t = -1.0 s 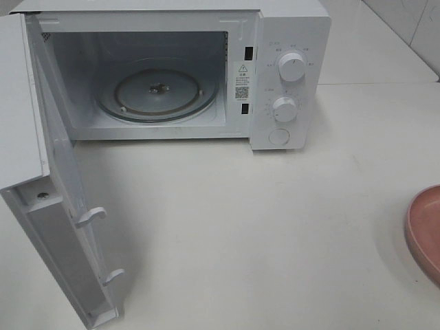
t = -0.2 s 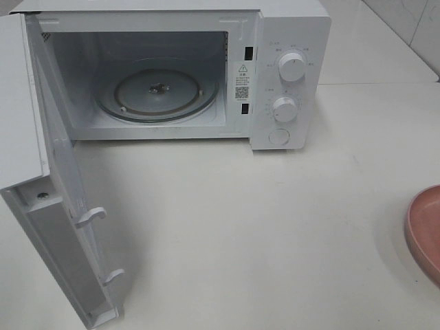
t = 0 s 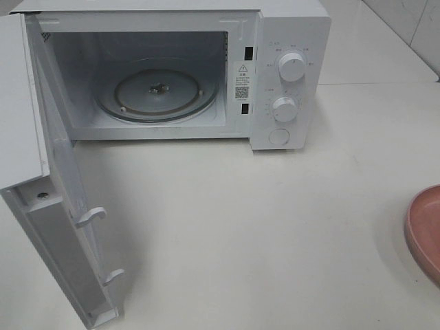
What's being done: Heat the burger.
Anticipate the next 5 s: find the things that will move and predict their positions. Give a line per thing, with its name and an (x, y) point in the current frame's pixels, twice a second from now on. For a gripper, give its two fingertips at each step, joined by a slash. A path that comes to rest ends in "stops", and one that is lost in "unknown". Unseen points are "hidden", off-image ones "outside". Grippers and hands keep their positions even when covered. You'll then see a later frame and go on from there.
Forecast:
white microwave door: (49, 165) (49, 165) (49, 165) (49, 165) (49, 165) (49, 165) (76, 150) (132, 114) (143, 89) (142, 86) (142, 83)
left gripper: outside outside outside outside outside outside outside (95, 146)/(92, 110) (157, 121)/(143, 90) (197, 98)/(178, 73) (229, 95)/(209, 71)

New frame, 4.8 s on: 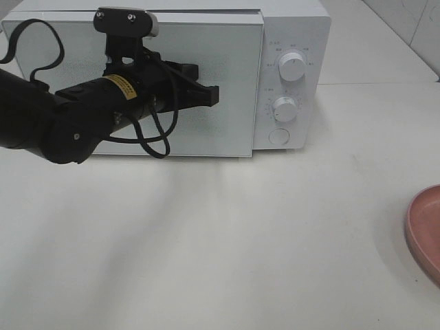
left gripper: (218, 95)/(197, 72) (246, 96)/(227, 71) (252, 90)/(230, 71) (214, 137)/(186, 118) (175, 183)/(141, 164) (71, 165)/(49, 152) outside outside outside outside outside

